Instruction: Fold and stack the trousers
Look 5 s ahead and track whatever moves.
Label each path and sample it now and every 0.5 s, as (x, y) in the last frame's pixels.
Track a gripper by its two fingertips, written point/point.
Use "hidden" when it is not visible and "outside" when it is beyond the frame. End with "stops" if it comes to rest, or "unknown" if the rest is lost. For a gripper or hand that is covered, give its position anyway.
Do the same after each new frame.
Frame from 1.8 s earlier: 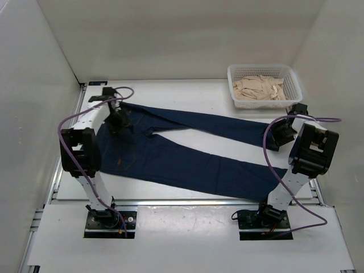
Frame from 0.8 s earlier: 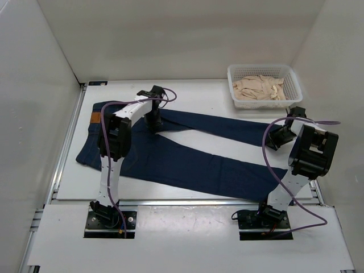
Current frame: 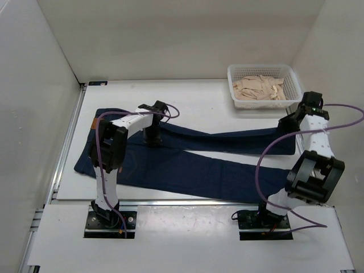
dark blue jeans: (177, 157) (179, 154) (180, 154) (180, 152) (182, 147) (181, 144) (179, 140) stops
robot's left gripper: (152, 149)/(152, 149) (150, 146)/(158, 146) (148, 129)/(156, 128) (125, 156)/(130, 153) (128, 141)/(133, 139) (116, 143)/(120, 139) (104, 134)/(110, 129) (84, 164)/(88, 157) (85, 157)/(89, 151) (88, 159)/(93, 152) (93, 154)/(93, 154)
robot's right gripper: (279, 129)/(279, 129) (277, 114)/(284, 129) (274, 133)/(274, 133) (249, 157)/(251, 159) (250, 164)/(252, 166) (246, 168)/(249, 170) (251, 141)/(256, 146) (250, 151)/(260, 158) (257, 160)/(268, 171) (254, 158)/(268, 172) (251, 163)/(263, 178)

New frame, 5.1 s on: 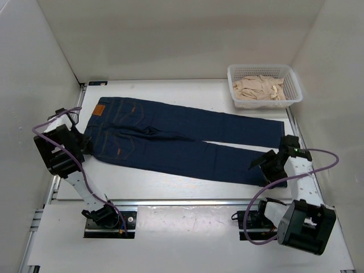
dark blue jeans: (179, 140) (181, 140) (181, 139) (177, 135) (176, 135) (175, 132) (174, 131) (175, 129) (175, 129) (175, 128) (176, 125)
robot's left gripper: (92, 153)/(92, 153) (90, 143)/(91, 143) (90, 142)/(90, 142) (80, 138)/(80, 138) (83, 125)/(84, 125) (91, 120)/(91, 120) (92, 118)/(93, 118) (86, 123)/(97, 111) (87, 150)/(99, 137) (94, 153)/(104, 142) (97, 142)/(97, 142)
robot's right gripper: (250, 169)/(260, 185) (249, 176)/(255, 189) (257, 180)/(257, 180) (267, 168)/(267, 168) (272, 143)/(272, 143) (267, 120)/(267, 120) (262, 112)/(262, 112) (262, 105)/(274, 117) (261, 135)/(268, 145) (265, 128)/(268, 133) (267, 128)/(267, 128)

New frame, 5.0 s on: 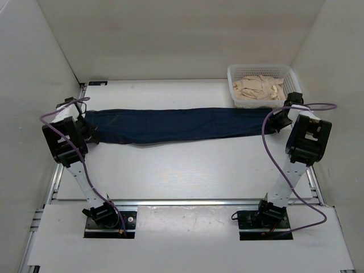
dark blue jeans: (176, 125) (177, 128) (177, 129) (176, 126) (176, 125) (176, 125) (176, 124) (177, 123) (176, 121) (176, 131) (179, 104)
robot's left gripper: (97, 143)/(97, 143) (88, 137)/(89, 137) (94, 149)/(99, 142) (94, 145)/(99, 139) (94, 144)/(99, 136) (92, 139)/(101, 127) (96, 135)/(103, 126) (97, 125)/(99, 123) (88, 116)/(90, 113) (87, 129)/(89, 126) (80, 92)/(82, 89)
robot's right gripper: (267, 128)/(267, 128) (272, 137)/(275, 141) (269, 139)/(275, 149) (269, 136)/(269, 136) (269, 136)/(269, 136) (269, 136)/(269, 136) (269, 136)/(269, 136) (269, 136)/(269, 136) (274, 125)/(274, 125) (279, 133)/(279, 133) (288, 103)/(288, 103)

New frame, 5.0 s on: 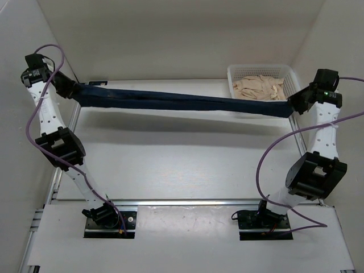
dark blue jeans: (179, 102) (176, 135) (175, 147) (175, 147) (175, 147) (176, 147) (183, 147) (193, 148) (198, 152) (204, 154) (206, 155)
robot's left gripper: (80, 93)/(82, 90) (82, 144)/(90, 131) (72, 135)/(82, 124) (76, 148)/(85, 138) (80, 153)/(86, 145) (83, 141)/(84, 140) (114, 104)/(115, 104) (158, 114)/(159, 113) (173, 123)/(175, 123) (190, 144)/(209, 142) (141, 127)/(157, 119)
robot's right gripper: (289, 104)/(289, 104) (279, 146)/(286, 160) (281, 136)/(283, 139) (269, 139)/(274, 144) (269, 137)/(275, 143) (270, 136)/(275, 143) (269, 136)/(274, 143) (265, 136)/(271, 143) (265, 136)/(270, 142) (264, 137)/(270, 143) (223, 146)/(233, 151)

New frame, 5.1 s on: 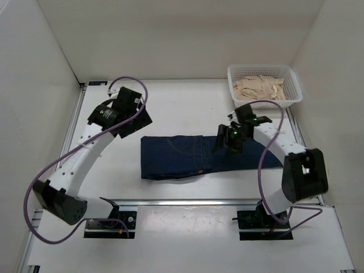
dark blue jeans: (206, 155) (206, 155) (206, 155) (206, 155) (191, 151) (157, 141) (166, 145) (173, 151) (172, 155) (173, 154) (177, 148)
robot's left gripper: (133, 131)/(149, 122) (130, 164)/(146, 157) (142, 169)/(148, 166) (141, 166)/(151, 161) (136, 135)/(136, 135) (132, 105)/(132, 105) (163, 119)/(163, 119) (183, 146)/(203, 144) (141, 129)/(159, 121) (141, 136)/(158, 129) (140, 136)/(157, 129)
robot's right gripper: (213, 151)/(225, 155) (206, 151)/(215, 152) (225, 136)/(235, 140) (227, 137)/(237, 140) (229, 138)/(238, 141) (235, 147)/(246, 152) (236, 149)/(247, 154) (236, 148)/(247, 154) (202, 158)/(212, 161) (196, 163)/(199, 163) (199, 145)/(199, 145)

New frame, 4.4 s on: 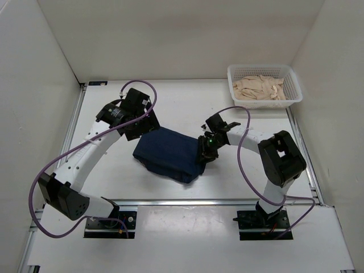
dark blue jeans: (172, 155) (177, 149) (181, 143) (184, 140) (185, 142) (183, 147) (181, 151) (180, 153) (180, 153) (181, 152) (186, 146)
robot's left gripper: (140, 136)/(157, 128) (140, 136)/(157, 129) (140, 135)/(157, 129) (150, 145)/(166, 142) (148, 152)/(164, 149) (142, 149)/(159, 145) (150, 148)/(155, 147) (153, 159)/(153, 159) (151, 144)/(151, 144) stops
robot's right gripper: (195, 163)/(199, 163) (200, 151)/(200, 151) (205, 137)/(205, 137) (211, 128)/(221, 129) (211, 130)/(222, 132) (211, 142)/(211, 142) (215, 148)/(221, 149) (200, 170)/(200, 170) (210, 148)/(218, 149) (215, 150)/(215, 150) (214, 124)/(214, 124)

